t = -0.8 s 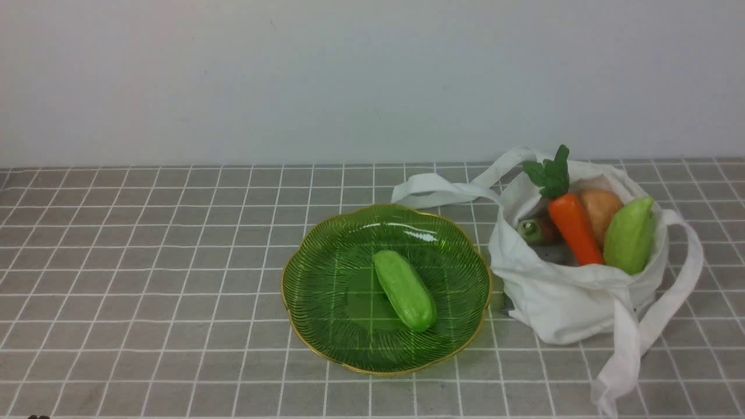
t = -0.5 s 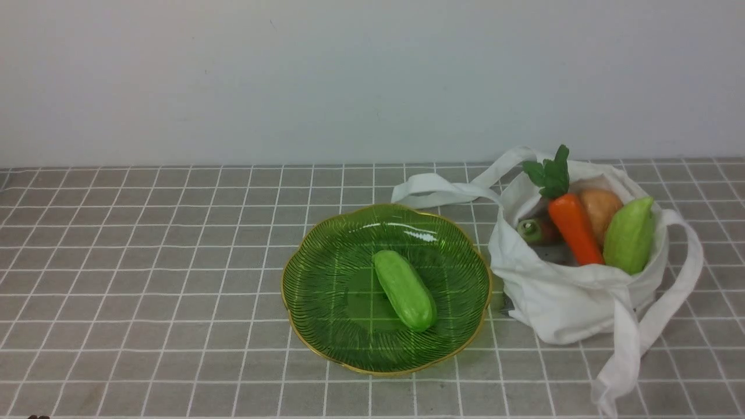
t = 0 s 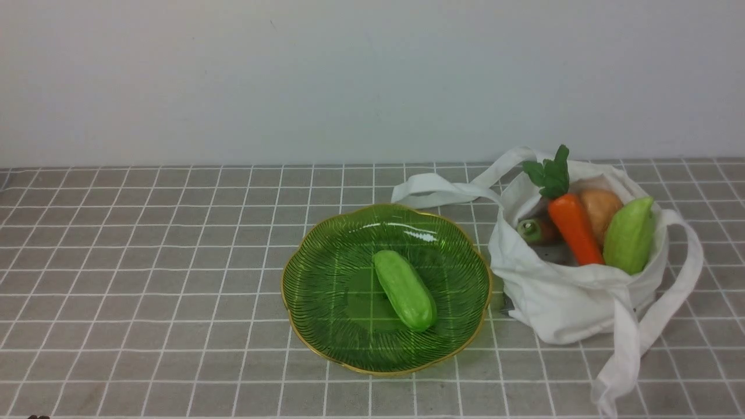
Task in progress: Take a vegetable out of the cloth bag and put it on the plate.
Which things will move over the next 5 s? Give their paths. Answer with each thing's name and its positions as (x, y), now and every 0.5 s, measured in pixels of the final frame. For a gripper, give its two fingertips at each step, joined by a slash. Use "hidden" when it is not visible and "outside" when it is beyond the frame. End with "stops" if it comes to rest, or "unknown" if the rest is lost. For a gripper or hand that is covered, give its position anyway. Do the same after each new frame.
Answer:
purple eggplant: (556, 236) (556, 236) (556, 236) (556, 236) (556, 236) (556, 236) (556, 236) (557, 236) (558, 237) (557, 237) (488, 162)
orange carrot with green leaves: (568, 214) (568, 214) (568, 214) (568, 214) (568, 214) (568, 214) (568, 214) (569, 214) (572, 216) (577, 217) (559, 228)
robot's right gripper: outside outside outside outside (706, 236)/(706, 236) (511, 250)/(533, 246) (514, 233)/(556, 218) (519, 226)/(561, 218) (533, 227)/(549, 224) (540, 227)/(557, 224) (515, 164)/(532, 163)

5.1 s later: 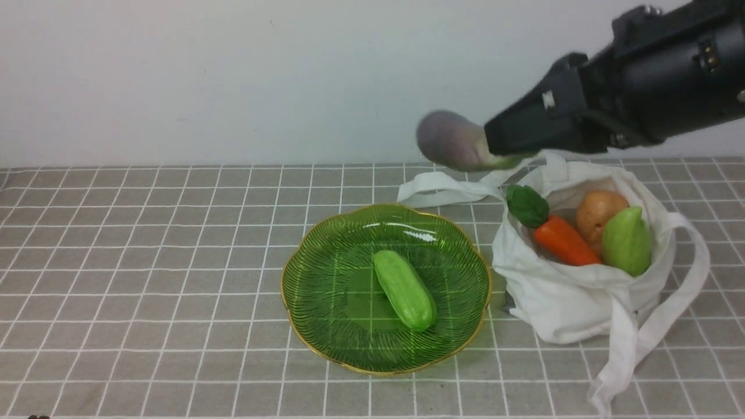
purple eggplant: (471, 143) (372, 232) (372, 288) (372, 322) stops
robot's right gripper: (496, 138)/(513, 137) (382, 229)/(395, 224) (354, 300)/(390, 286) (467, 101)/(478, 99) outside outside outside outside outside outside outside

